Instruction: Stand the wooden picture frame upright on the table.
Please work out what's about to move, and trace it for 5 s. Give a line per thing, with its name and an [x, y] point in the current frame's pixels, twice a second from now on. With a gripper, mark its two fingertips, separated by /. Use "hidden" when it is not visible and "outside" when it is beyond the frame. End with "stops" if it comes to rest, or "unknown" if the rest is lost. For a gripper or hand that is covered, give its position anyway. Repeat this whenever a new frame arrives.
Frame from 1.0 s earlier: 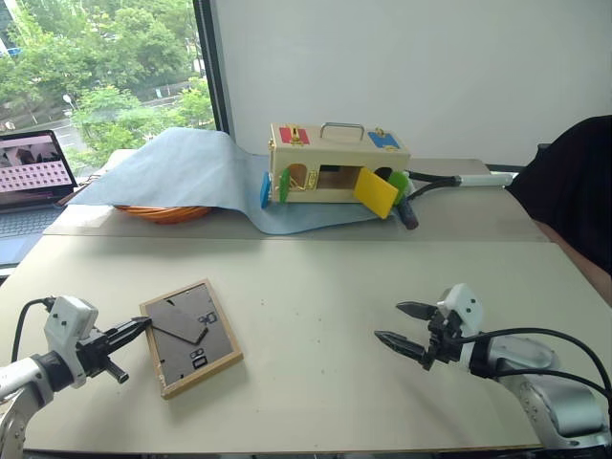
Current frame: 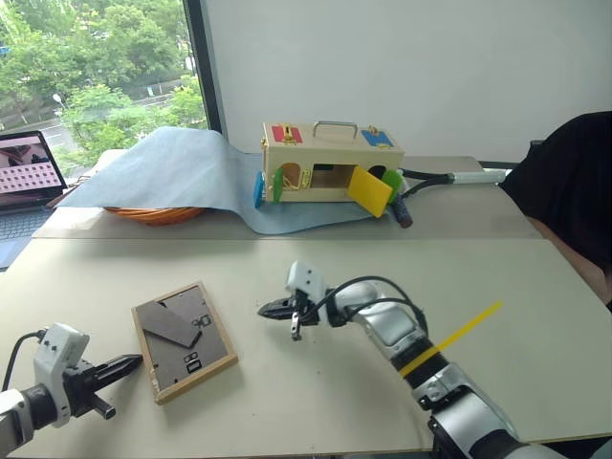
wooden picture frame: [185, 341] [236, 314] [261, 318] [258, 323] [254, 326] [251, 328] [251, 328] [261, 331] [263, 328] [269, 318] [274, 305]
left gripper: [142, 359]/[141, 356] [212, 333]/[210, 329] [224, 332]/[222, 329] [226, 325]/[223, 321] [223, 321]/[219, 317] [208, 317]/[199, 313] [227, 343]/[217, 339] [245, 354]/[234, 348] [254, 348]/[242, 347] [254, 343]/[245, 344] [258, 329]/[249, 327]
right gripper: [258, 314]/[262, 309] [263, 332]/[266, 327] [310, 342]/[314, 338] [297, 339]/[300, 334] [293, 331]/[297, 326] [318, 299]/[322, 294] [316, 341]/[320, 335] [297, 344]/[300, 339] [295, 341]/[298, 336] [296, 338]/[299, 333] [296, 269]/[300, 264]

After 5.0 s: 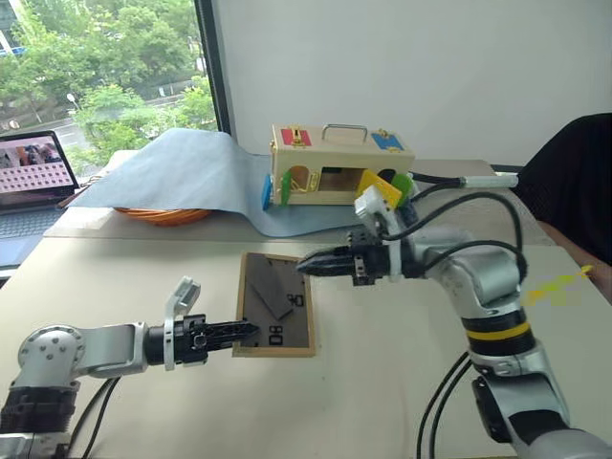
wooden picture frame: [274, 305] [279, 300] [279, 305] [278, 302] [275, 297] [280, 276] [288, 249] [296, 222] [288, 256] [291, 265] [295, 266]
left gripper: [258, 329]/[249, 327] [264, 323]/[253, 321] [264, 327]/[253, 324] [262, 324]/[253, 322] [256, 317]/[246, 318] [245, 311]/[236, 311] [227, 311]/[219, 307] [209, 310]/[203, 302] [221, 319]/[209, 306] [226, 312]/[209, 297] [225, 304]/[203, 289]
right gripper: [296, 269]/[300, 264] [271, 310]/[279, 280] [275, 306]/[285, 276] [277, 322]/[284, 280] [325, 279]/[331, 234] [324, 267]/[329, 233] [310, 262]/[317, 242] [295, 257]/[304, 251] [286, 295]/[297, 287] [306, 318]/[321, 304] [344, 324]/[360, 306]

